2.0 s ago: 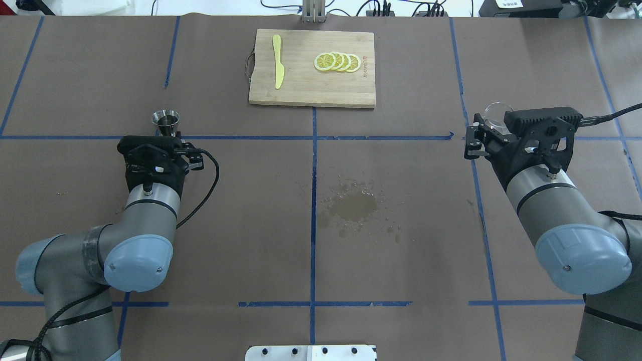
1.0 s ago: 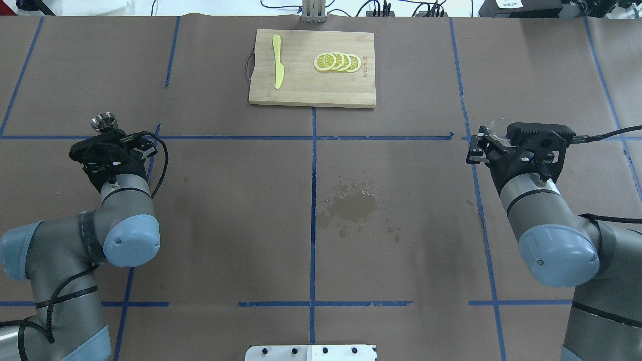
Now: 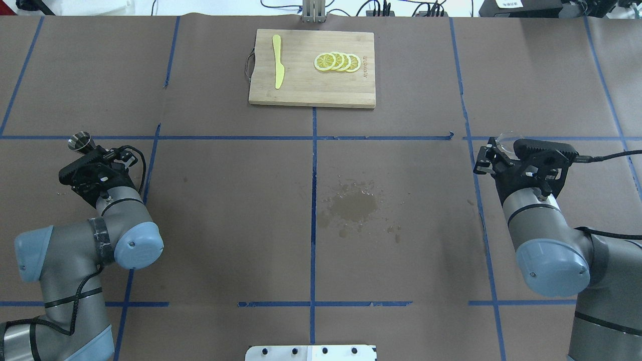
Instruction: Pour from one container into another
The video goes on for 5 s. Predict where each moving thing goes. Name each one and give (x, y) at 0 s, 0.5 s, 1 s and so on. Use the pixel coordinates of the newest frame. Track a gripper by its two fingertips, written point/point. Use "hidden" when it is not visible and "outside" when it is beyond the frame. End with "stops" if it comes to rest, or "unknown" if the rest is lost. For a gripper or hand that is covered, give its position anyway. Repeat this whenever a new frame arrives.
steel jigger: (92, 151) (95, 158) (103, 169) (110, 176) (110, 176) (111, 178) (112, 185) stops
small clear glass beaker: (504, 147) (506, 165) (511, 177) (514, 182) (512, 184) (510, 188) (509, 191) (509, 193) (507, 201) (505, 209) (504, 211)
robot's left gripper: (91, 153)/(100, 148) (91, 155)/(100, 151) (103, 171)/(111, 166) (100, 178)/(108, 173) (103, 177)/(111, 172) (102, 177)/(113, 171) (99, 180)/(115, 170) (95, 186)/(130, 165) (99, 184)/(135, 162) (102, 195)/(139, 171) (106, 205)/(147, 183)
robot's right gripper: (492, 141)/(515, 143) (495, 156)/(518, 158) (497, 169)/(519, 172) (498, 174)/(520, 177) (497, 175)/(519, 178) (494, 180)/(517, 182) (493, 182)/(516, 184) (493, 184)/(515, 186) (491, 191)/(513, 193) (494, 199)/(515, 201) (497, 201)/(518, 203)

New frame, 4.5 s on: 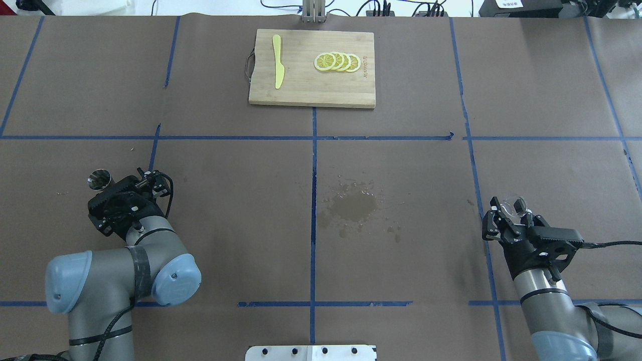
robot's left gripper: (101, 194)/(139, 170) (106, 205)/(147, 182) (117, 204)/(160, 183) (116, 195)/(160, 175) (110, 184)/(155, 164) (104, 175)/(150, 156) (101, 173)/(148, 153) (99, 169)/(145, 149) (97, 166)/(145, 147) (99, 163)/(151, 147) (97, 143)/(152, 139)
robot's right gripper: (494, 198)/(515, 200) (497, 201)/(518, 203) (499, 202)/(520, 204) (490, 202)/(510, 204) (488, 202)/(508, 205) (489, 203)/(510, 205) (486, 205)/(516, 208) (480, 207)/(518, 211) (488, 210)/(528, 213) (498, 219)/(540, 220) (508, 225)/(552, 224)

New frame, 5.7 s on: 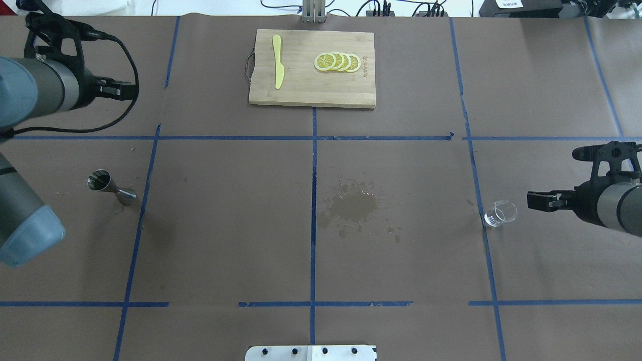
robot's left gripper: (78, 76)/(127, 86) (8, 42)/(54, 60) outside outside outside outside outside outside outside stops
robot's right gripper: (531, 195)/(574, 191) (576, 166)/(615, 159) (627, 167)/outside outside outside outside outside outside outside outside outside

